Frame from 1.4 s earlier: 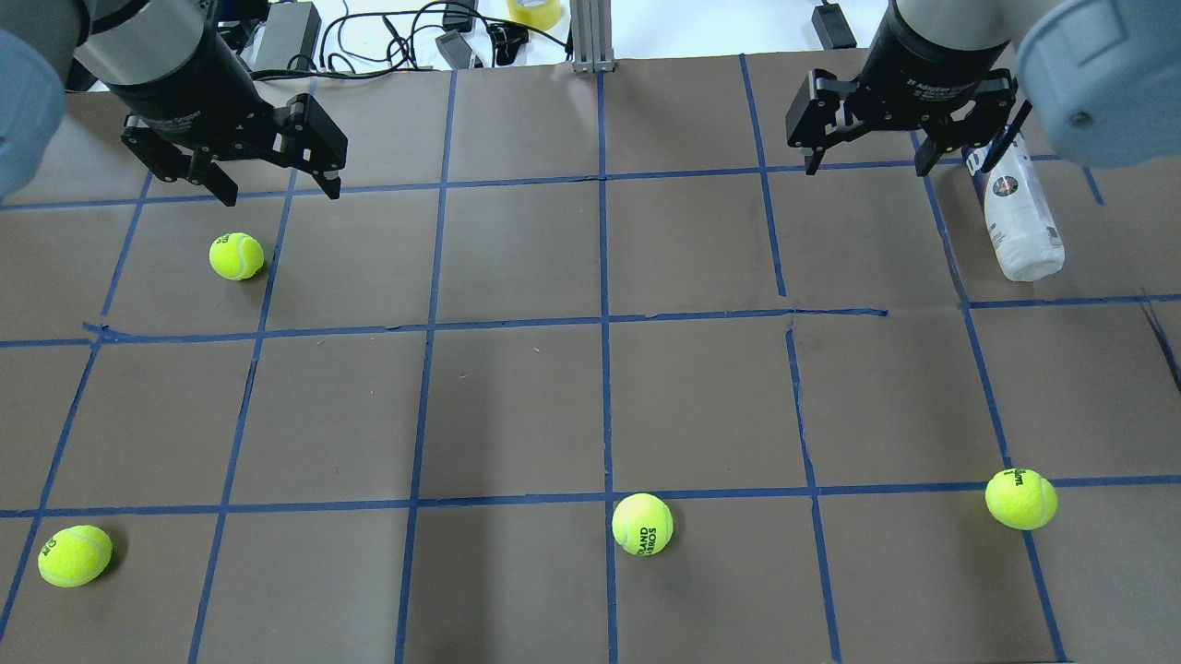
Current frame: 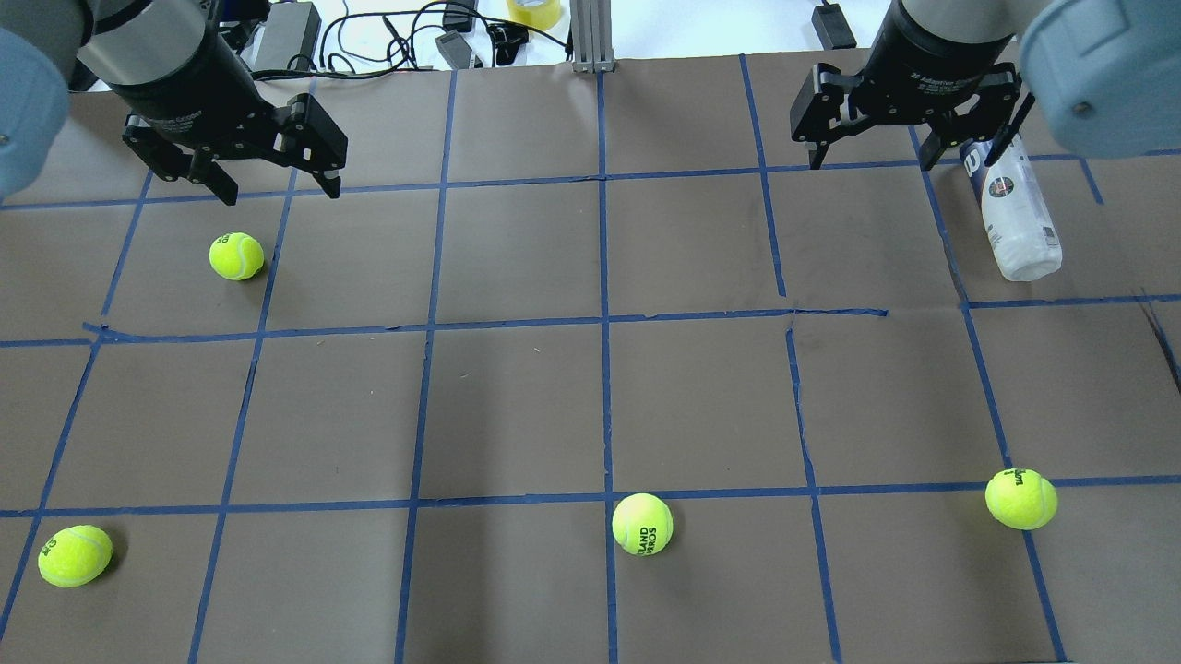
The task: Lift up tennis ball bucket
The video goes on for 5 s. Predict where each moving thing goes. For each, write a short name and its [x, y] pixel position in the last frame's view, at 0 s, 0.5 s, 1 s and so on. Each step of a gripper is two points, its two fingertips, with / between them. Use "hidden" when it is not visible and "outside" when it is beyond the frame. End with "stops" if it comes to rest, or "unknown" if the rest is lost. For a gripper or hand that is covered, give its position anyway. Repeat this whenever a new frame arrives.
white and navy tennis ball can: [1011, 203] [1011, 203] [1011, 203] [1011, 203] [1011, 203] [1011, 203] [1011, 203] [1011, 203] [1008, 203] [995, 190] [980, 174]
robot's right gripper: [818, 159]/[920, 161] [820, 161]/[921, 163] [811, 170]/[907, 171] [849, 149]/[944, 152] [918, 136]/[1005, 132] [979, 170]/[1056, 169] [993, 198]/[1062, 196] [983, 210]/[1048, 207] [978, 220]/[1038, 216] [983, 218]/[1035, 215] [978, 202]/[1025, 197]

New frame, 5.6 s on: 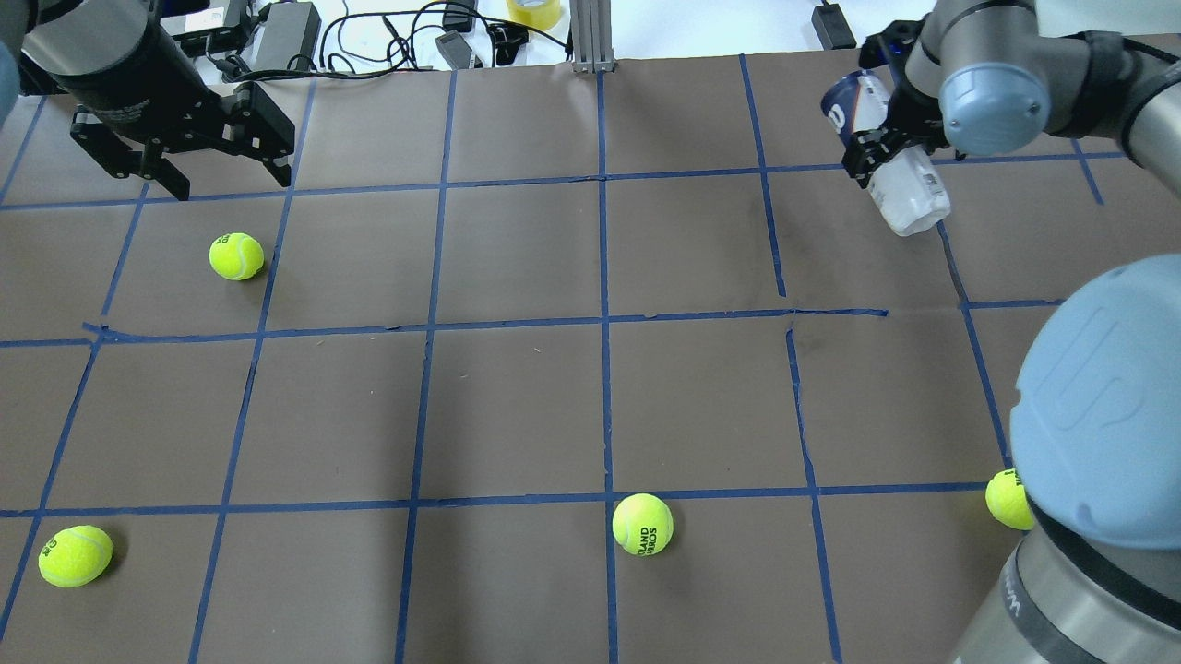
white and navy tennis ball can: [888, 153] [734, 165] [644, 179] [592, 194] [545, 209] [527, 222] [521, 226] stops
robot's left gripper: [191, 193]/[285, 180] [167, 193]/[260, 175] [162, 208]/[255, 190] [161, 214]/[253, 198] [157, 203]/[248, 191] [163, 209]/[253, 198] [171, 219]/[260, 210] [209, 220]/[290, 208] [311, 209]/[372, 189] [382, 209]/[428, 181] [419, 225]/[457, 193]
robot's right gripper: [858, 182]/[901, 167] [718, 195]/[752, 164] [634, 214]/[653, 172] [596, 219]/[598, 173] [564, 233]/[557, 189] [544, 252]/[540, 205] [534, 240]/[530, 181] [548, 160]/[551, 89] [611, 81]/[656, 17] [732, 115]/[806, 77] [775, 117]/[870, 104]

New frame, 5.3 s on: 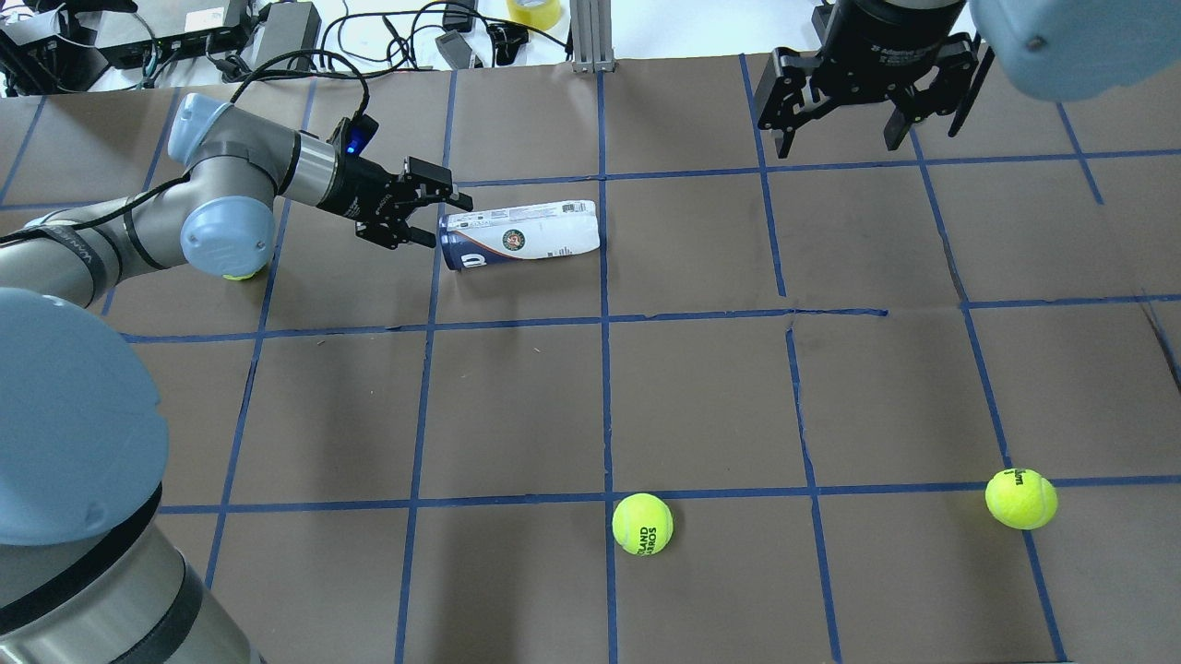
white and navy tennis ball can: [520, 232] [520, 232] [519, 234] [507, 205] [492, 178] [484, 179] [486, 192] stops
robot's left gripper: [435, 238]/[469, 204] [447, 251]/[479, 217] [468, 246]/[486, 228] [478, 201]/[478, 200] [478, 138]/[479, 138] [492, 140]/[492, 140] [502, 162]/[502, 162] [502, 181]/[512, 180] [463, 170]/[532, 169] [400, 136]/[488, 134] [309, 145]/[402, 147]
robot's right gripper: [785, 147]/[884, 140] [796, 170]/[899, 163] [796, 166]/[901, 158] [794, 147]/[897, 140] [795, 150]/[899, 143] stops

